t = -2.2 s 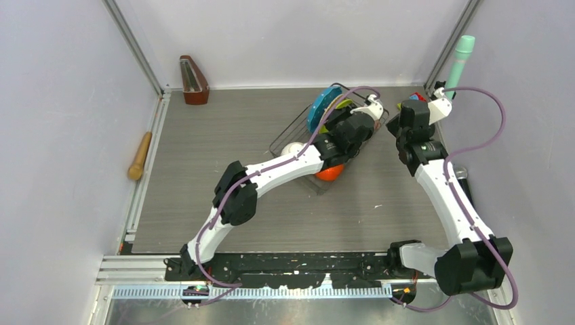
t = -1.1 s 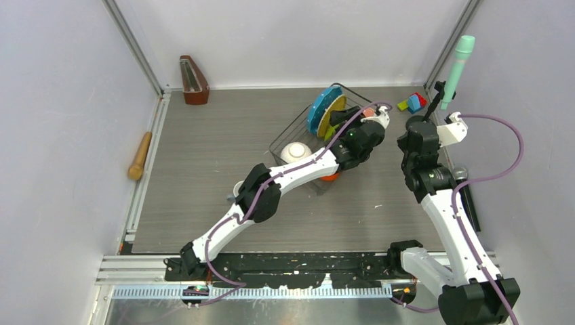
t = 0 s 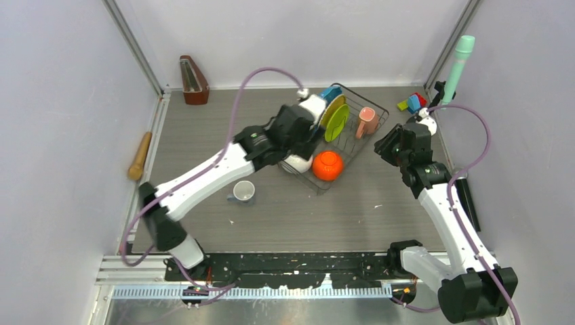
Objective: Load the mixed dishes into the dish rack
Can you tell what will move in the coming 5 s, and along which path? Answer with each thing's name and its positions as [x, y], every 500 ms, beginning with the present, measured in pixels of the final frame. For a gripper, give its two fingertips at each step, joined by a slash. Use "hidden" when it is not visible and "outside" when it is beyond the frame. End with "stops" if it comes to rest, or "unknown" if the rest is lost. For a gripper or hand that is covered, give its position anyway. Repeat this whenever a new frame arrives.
grey-blue mug: [243, 192] hidden hidden [243, 191] [248, 180] [272, 154] [288, 139] [291, 128] [294, 118] [299, 116] [306, 121]
robot's left gripper: [286, 132]/[309, 145] [246, 179]/[262, 186] [241, 193]/[255, 198] [253, 196]/[254, 196] [256, 173]/[258, 174] [272, 147]/[272, 147] [280, 140]/[281, 140] [286, 137]/[286, 139] [287, 124]/[288, 125] [289, 123]/[290, 124] [297, 129]/[297, 130]
robot's right gripper: [377, 144]/[385, 149] [371, 147]/[380, 152] [368, 148]/[376, 153] [366, 148]/[374, 153] [343, 145]/[356, 152] [307, 149]/[319, 147] [309, 125]/[321, 143] [310, 119]/[314, 148] [321, 113]/[327, 138] [323, 109]/[329, 134] [318, 105]/[319, 133]

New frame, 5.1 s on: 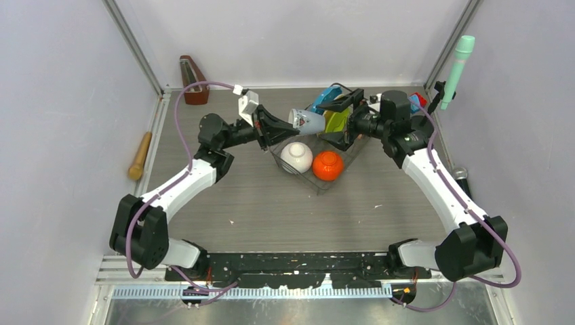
grey-blue mug: [307, 122] [305, 108] [304, 105] [305, 107] [306, 108] [305, 112] [307, 128] [311, 151] [316, 166] [318, 171] [315, 173]
robot's left gripper: [298, 128]/[298, 129] [289, 99]/[289, 99] [293, 103]/[292, 102] [292, 100]/[292, 99] [294, 101]/[293, 101] [295, 102]/[294, 100] [283, 114]/[285, 103] [243, 133]/[263, 125] [235, 145]/[257, 138] stops
robot's right gripper: [318, 107]/[321, 134] [331, 122]/[345, 123] [320, 117]/[328, 110] [313, 118]/[327, 108] [309, 117]/[321, 106] [308, 116]/[315, 110] [319, 134]/[329, 130] [315, 156]/[328, 151] [313, 162]/[326, 155] [316, 170]/[328, 163] [309, 174]/[330, 162]

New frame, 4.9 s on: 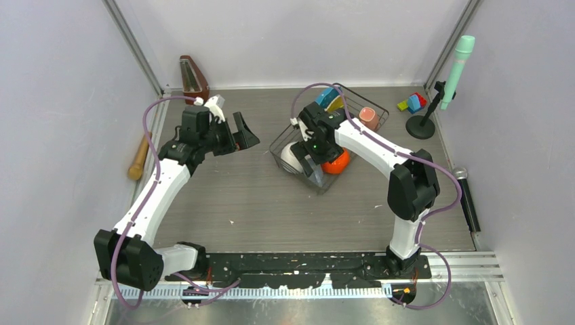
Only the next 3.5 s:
robot's left gripper: [236, 146]/[258, 140] [232, 149]/[255, 143] [209, 155]/[235, 146] [201, 178]/[227, 170] [195, 172]/[220, 168] [196, 165]/[220, 163] stops
robot's right gripper: [309, 174]/[330, 162] [312, 152]/[336, 141] [373, 129]/[403, 136] [384, 161]/[410, 172] [394, 158]/[416, 172] [386, 154]/[409, 164] stops

